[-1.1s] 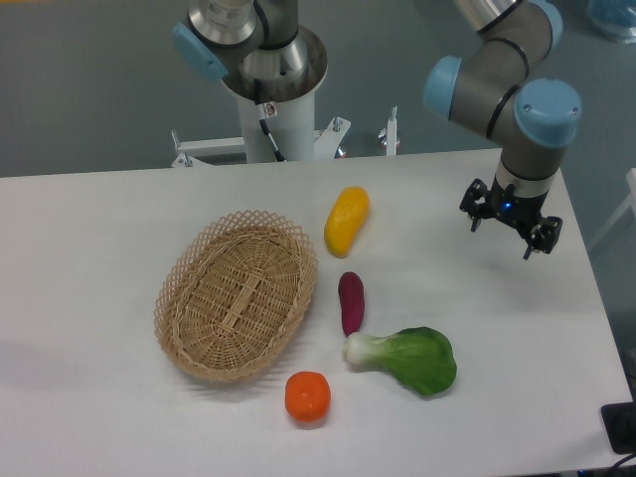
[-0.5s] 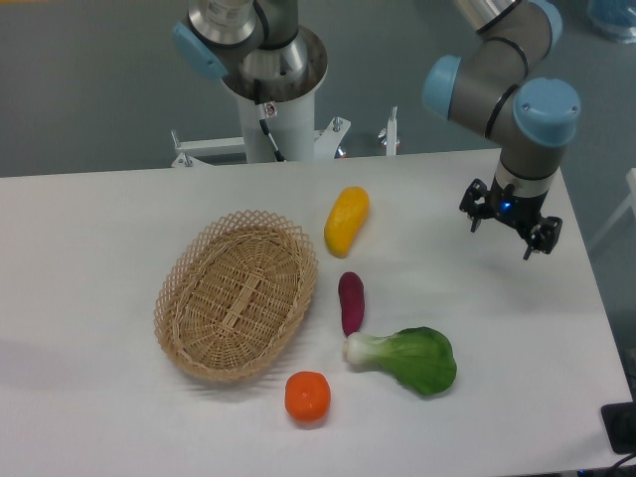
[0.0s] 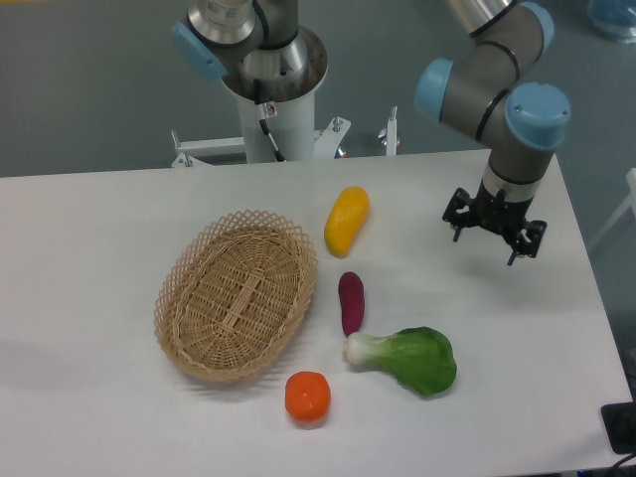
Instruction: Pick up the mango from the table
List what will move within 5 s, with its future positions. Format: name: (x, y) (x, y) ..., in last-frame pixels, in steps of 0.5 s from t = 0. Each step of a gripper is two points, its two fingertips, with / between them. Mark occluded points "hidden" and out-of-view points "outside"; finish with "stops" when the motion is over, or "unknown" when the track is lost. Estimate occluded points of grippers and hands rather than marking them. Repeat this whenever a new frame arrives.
yellow mango: (347, 221) (347, 221) (347, 221) (347, 221) (347, 221) (347, 221) (347, 221) (347, 221) (354, 224) (380, 229) (421, 237)
gripper: (510, 261)/(461, 240) (466, 257)/(417, 238) (429, 263)/(381, 243) (399, 245)/(351, 229) (379, 222)/(335, 203) (373, 225)/(330, 205) (371, 229)/(328, 208) (371, 234)/(329, 213) (363, 231)/(341, 221) (381, 235)/(359, 226) (450, 240)/(425, 233)

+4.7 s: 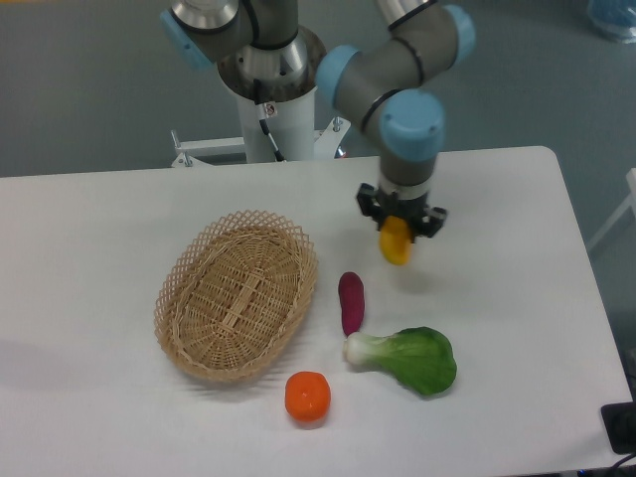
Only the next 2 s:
yellow mango: (399, 232) (439, 242) (466, 247) (470, 245) (471, 244)
gripper: (405, 237)/(382, 229) (467, 247)/(440, 240) (477, 258)/(450, 249) (486, 251)/(459, 241) (486, 251)/(459, 242)

